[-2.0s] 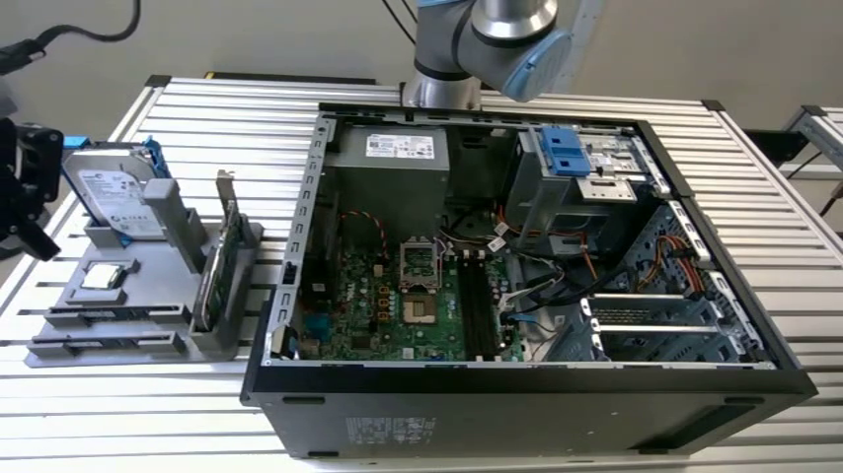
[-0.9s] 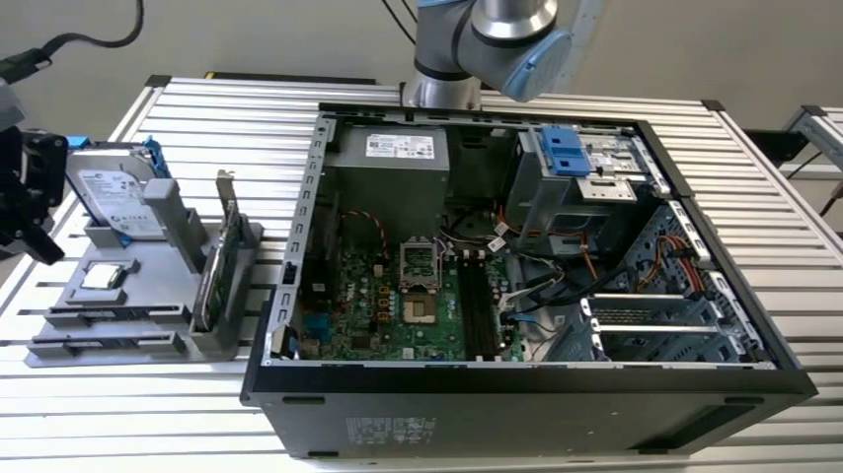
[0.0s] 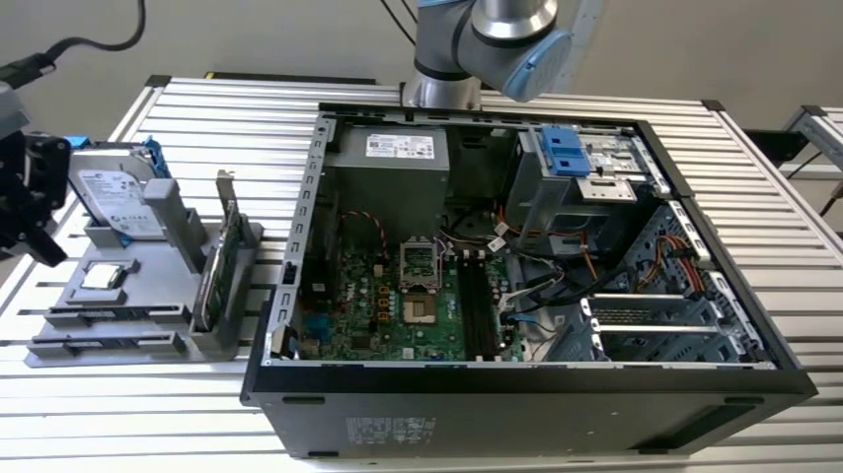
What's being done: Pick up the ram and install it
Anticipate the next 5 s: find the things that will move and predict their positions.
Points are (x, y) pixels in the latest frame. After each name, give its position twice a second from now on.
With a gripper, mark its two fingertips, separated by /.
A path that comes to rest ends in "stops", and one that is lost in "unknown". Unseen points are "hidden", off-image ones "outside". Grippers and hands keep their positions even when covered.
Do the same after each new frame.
gripper: (49, 261)/(49, 261) (52, 262)/(52, 262) (58, 263)/(58, 263) (60, 264)/(60, 264) (61, 264)/(61, 264) (63, 265)/(63, 265) (65, 266)/(65, 266) (67, 267)/(67, 267) (68, 267)/(68, 267) (23, 300)/(90, 222) (24, 300)/(90, 222)

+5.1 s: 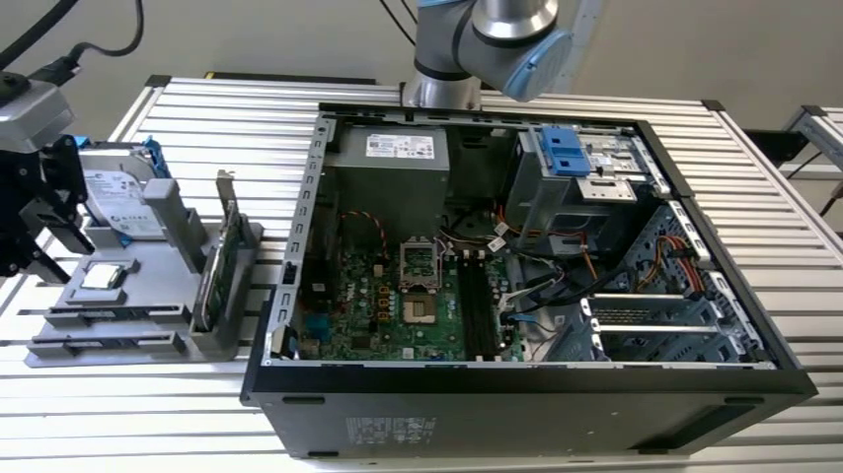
gripper: (23, 300)/(90, 222) (24, 300)/(90, 223) (31, 302)/(88, 224) (38, 302)/(86, 224) (43, 304)/(85, 226) (48, 308)/(87, 230) (52, 311)/(89, 234) (53, 314)/(90, 237) (51, 317)/(88, 240) (54, 320)/(90, 243) (57, 322)/(92, 246)

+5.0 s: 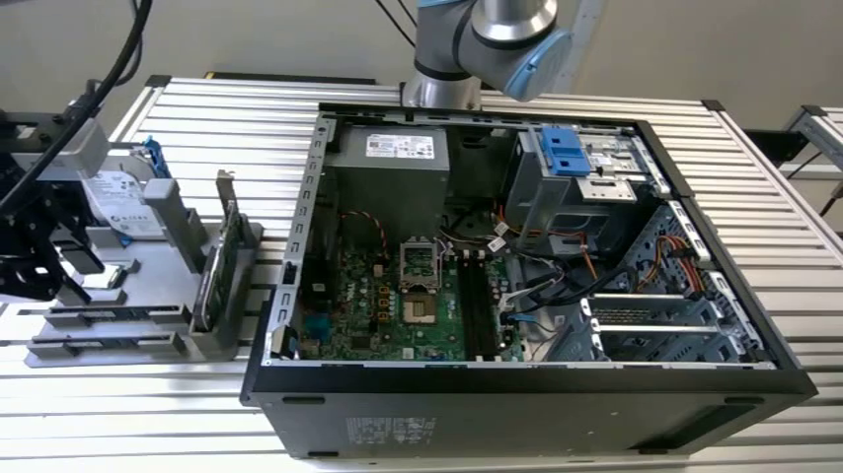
gripper: (57, 322)/(92, 246) (57, 323)/(93, 247) (58, 324)/(93, 248) (59, 324)/(94, 248) (60, 325)/(94, 249) (60, 325)/(95, 250) (62, 327)/(97, 252) (66, 331)/(99, 255) (67, 332)/(100, 257) (69, 336)/(101, 261) (72, 340)/(104, 266)

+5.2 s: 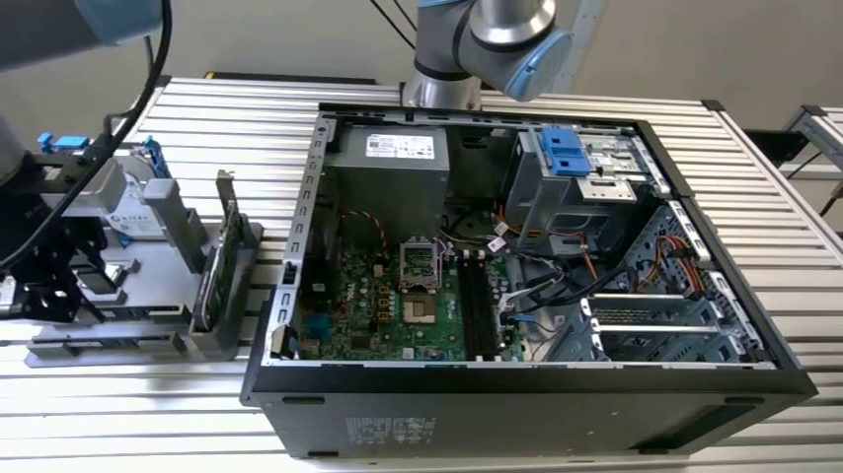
gripper: (74, 342)/(105, 267) (78, 346)/(108, 272) (81, 350)/(110, 276) (82, 353)/(111, 280) (82, 354)/(111, 281) (84, 356)/(112, 283) (85, 361)/(113, 287) (85, 365)/(114, 291) (86, 369)/(114, 295) (86, 374)/(114, 299) (86, 378)/(115, 303)

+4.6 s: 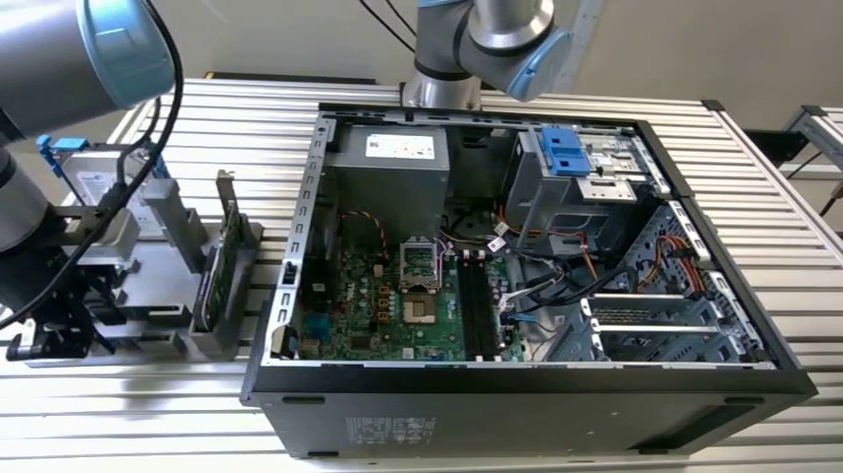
gripper: (86, 374)/(114, 300) (87, 378)/(115, 304) (88, 380)/(116, 305) (89, 380)/(116, 306) (109, 347)/(109, 347) stops

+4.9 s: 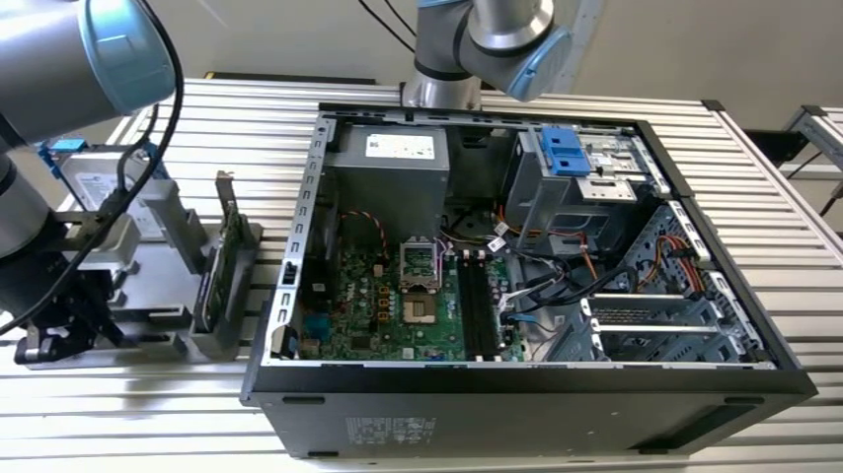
RAM stick: (101, 344) (98, 340) (95, 337) (93, 334) (91, 331) (89, 329) (87, 326) (83, 322) (80, 319) (76, 315) (74, 313)
gripper: (107, 345)/(107, 345) (104, 342)/(104, 342) (102, 340)/(102, 340) (99, 337)/(99, 337) (96, 334)/(96, 334) (94, 332)/(94, 332) (91, 329)/(91, 329) (87, 326)/(87, 326) (84, 322)/(84, 322) (80, 319)/(80, 319) (77, 315)/(77, 315)

